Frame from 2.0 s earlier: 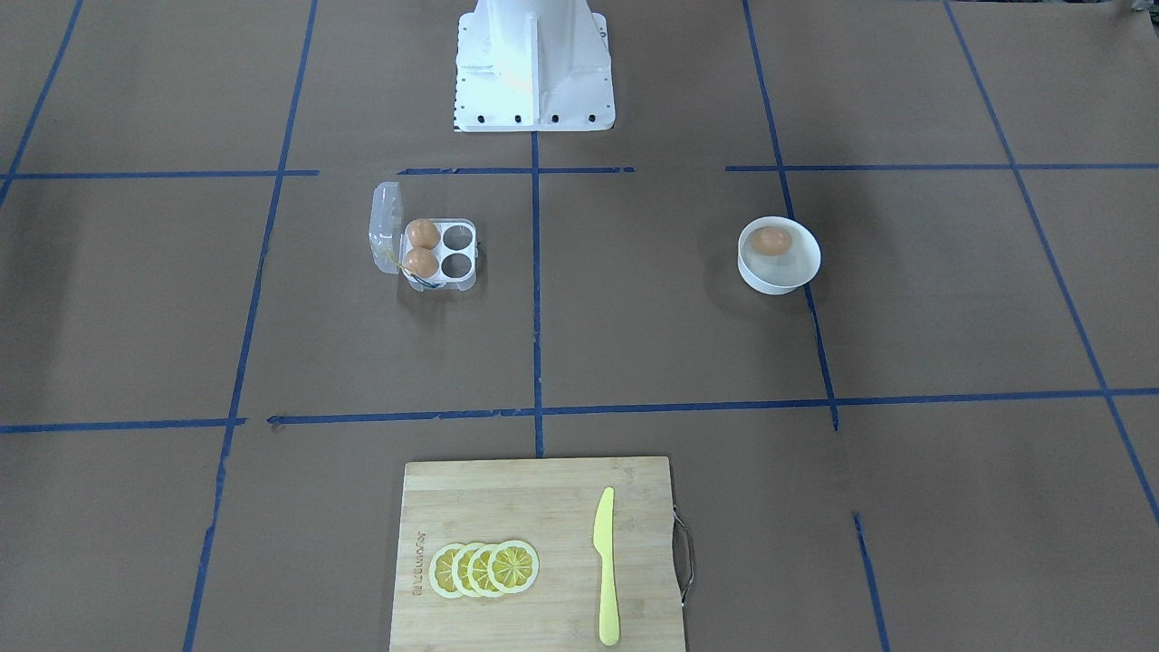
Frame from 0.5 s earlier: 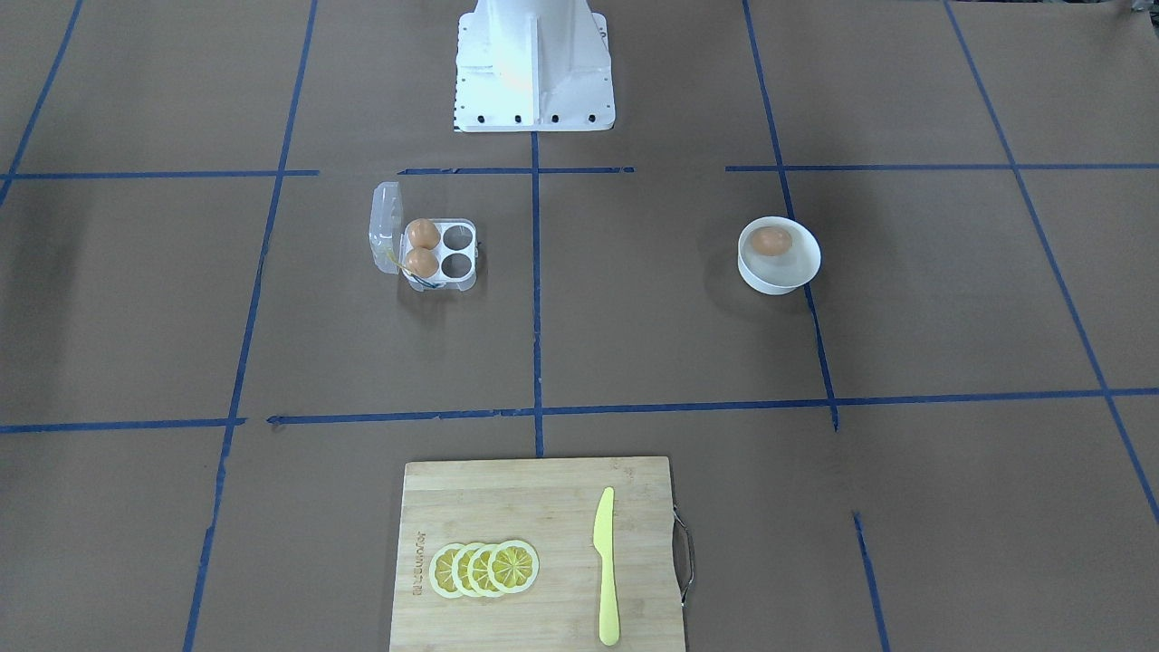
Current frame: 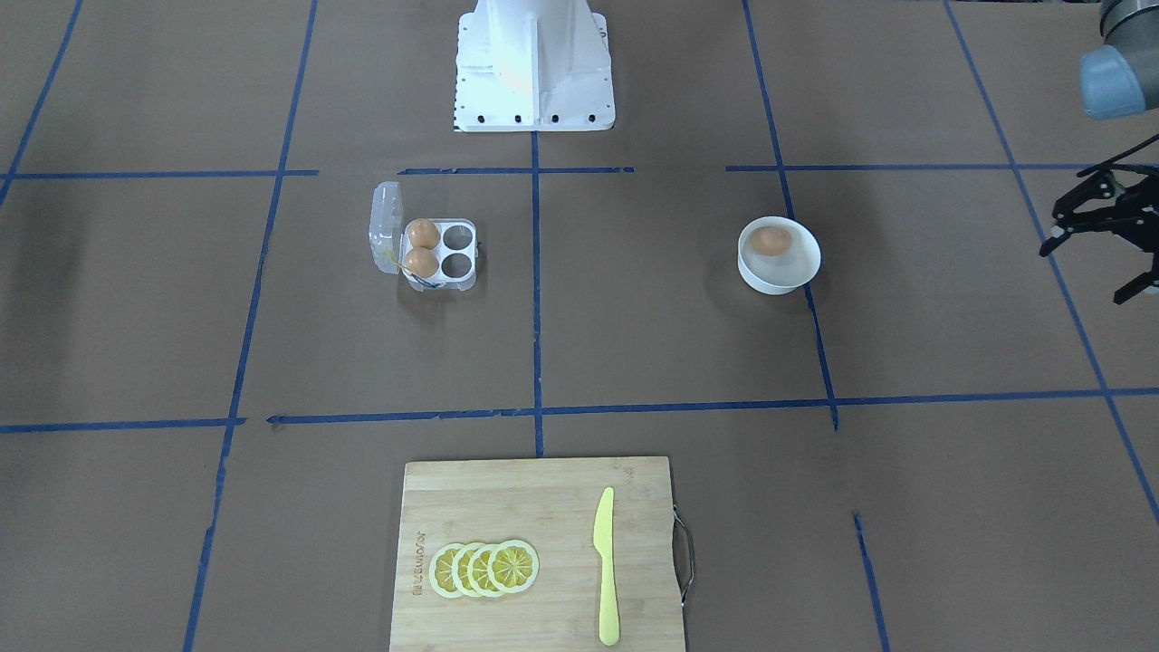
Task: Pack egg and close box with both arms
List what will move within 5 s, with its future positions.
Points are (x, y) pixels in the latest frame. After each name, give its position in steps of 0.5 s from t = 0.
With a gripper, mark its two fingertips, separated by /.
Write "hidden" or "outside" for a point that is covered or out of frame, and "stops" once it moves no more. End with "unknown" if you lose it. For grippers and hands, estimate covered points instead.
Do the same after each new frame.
robot's left gripper: (1121, 297)/(1051, 255) (937, 298)/(892, 242) (833, 297)/(805, 239) (773, 272)/(760, 218) (778, 268)/(764, 218) (796, 279)/(783, 234) (788, 281)/(776, 236) stops

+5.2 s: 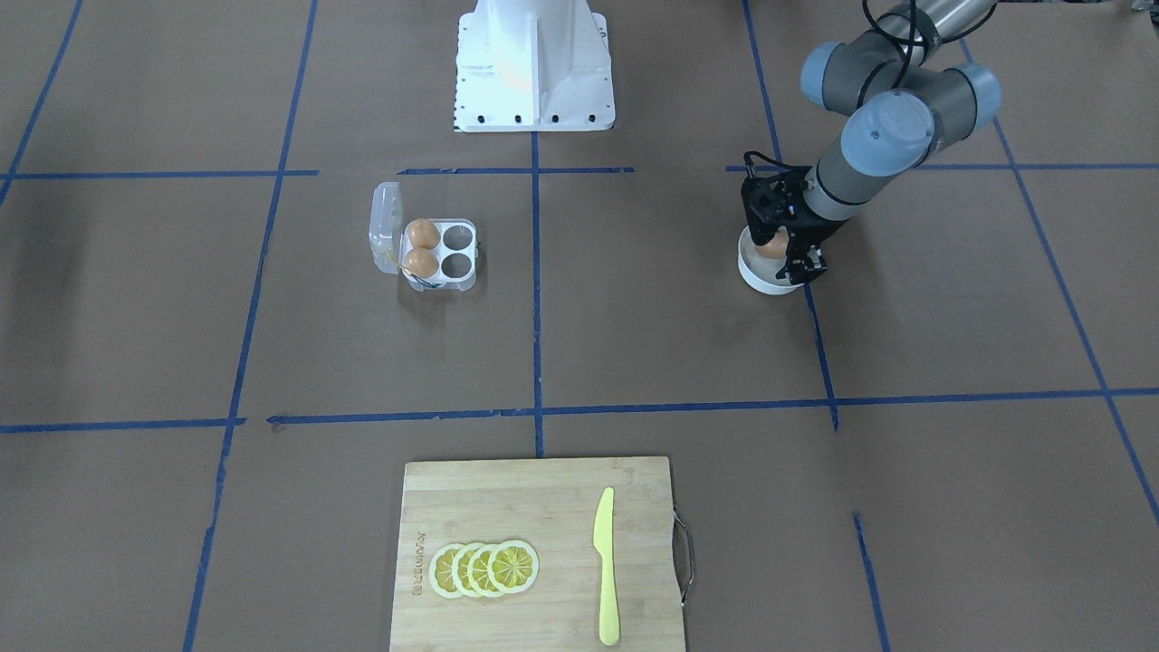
brown egg: (770, 239) (767, 237) (765, 235) (762, 234) (716, 237) (638, 236) (551, 232) (463, 229) stops
robot's left gripper: (781, 275)/(770, 232) (781, 267)/(773, 235) (780, 259)/(773, 233) (772, 250)/(765, 223) (718, 253)/(706, 226) (640, 248)/(617, 225) (541, 240)/(517, 219) (476, 235)/(452, 215) (458, 234)/(434, 213) (469, 238)/(426, 202) (473, 239)/(424, 198)

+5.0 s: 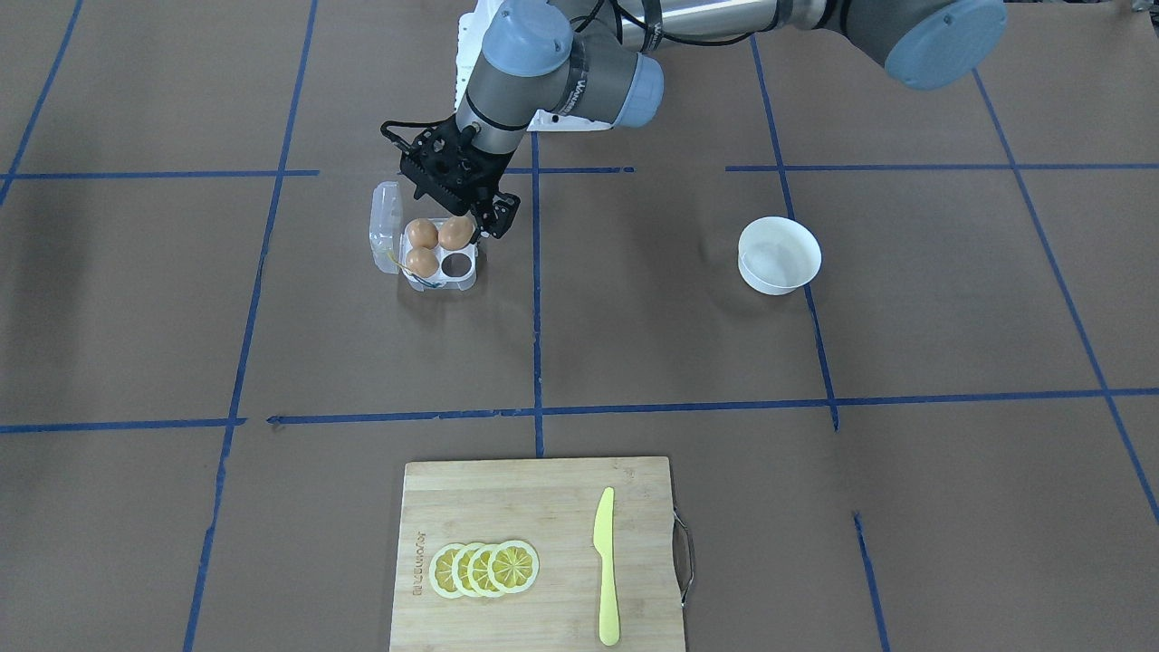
robot's left gripper: (474, 239)/(425, 198) (546, 259)/(490, 220) (710, 306)/(649, 264) (811, 332)/(747, 285) (857, 342)/(790, 295) (1049, 355)/(969, 312) outside outside outside outside outside
robot's right gripper: outside outside (235, 304)/(172, 310) (438, 244)/(381, 249) (461, 232)/(399, 235) (253, 289)/(182, 293) outside outside outside outside outside

